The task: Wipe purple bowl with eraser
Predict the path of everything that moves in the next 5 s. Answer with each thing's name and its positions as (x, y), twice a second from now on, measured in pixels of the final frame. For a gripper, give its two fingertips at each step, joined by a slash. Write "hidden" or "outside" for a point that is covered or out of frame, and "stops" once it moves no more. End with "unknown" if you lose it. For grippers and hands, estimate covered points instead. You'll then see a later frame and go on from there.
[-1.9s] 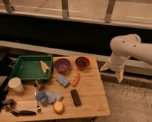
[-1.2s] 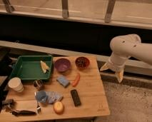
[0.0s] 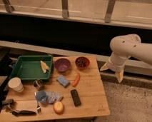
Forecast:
black eraser: (76, 98) (76, 98) (76, 98) (76, 98) (76, 98) (76, 98) (76, 98) (76, 98) (76, 98) (74, 98) (76, 93)
robot's right gripper: (103, 70)/(121, 80) (101, 69)/(120, 79) (84, 72)/(102, 77) (76, 77)/(95, 79) (74, 80)/(92, 81) (71, 86)/(88, 87) (69, 90)/(85, 91) (68, 93)/(84, 94) (69, 94)/(81, 95) (73, 95)/(76, 95) (76, 91)/(77, 91)

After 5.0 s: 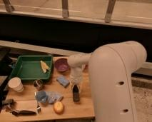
black eraser: (76, 93) (78, 76) (78, 72) (75, 71) (65, 66) (57, 61) (55, 58) (60, 59) stops
robot's right gripper: (76, 91)/(77, 91) (79, 74)/(80, 74) (78, 69)/(79, 69) (77, 69)/(78, 69) (65, 62)/(66, 62) (54, 55)/(55, 55) (53, 55)/(54, 55) (62, 56)/(63, 56) stops

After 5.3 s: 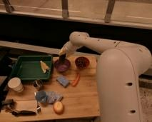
black eraser: (62, 59) (65, 60) (66, 62) (66, 63) (65, 64) (65, 64) (64, 63) (65, 64) (63, 64) (62, 63) (62, 62)
robot's right gripper: (64, 55)/(65, 55) (66, 56)/(67, 56) (68, 58)/(69, 59) (68, 59)/(68, 59) (67, 61)/(67, 61) (69, 61)/(69, 61) (66, 59)/(66, 59) (65, 60)/(65, 61) (67, 58)/(68, 58) (62, 58)/(63, 58) (64, 59)/(65, 59)

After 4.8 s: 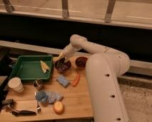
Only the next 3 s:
black eraser: (61, 62) (63, 61) (59, 60) (65, 62) (66, 60) (64, 62) (66, 63)
robot's right gripper: (63, 59)/(64, 59) (65, 57)/(66, 58) (60, 56)/(61, 56) (65, 58)/(66, 59) (67, 56)/(68, 57) (65, 58)/(66, 58) (69, 59)/(69, 59)

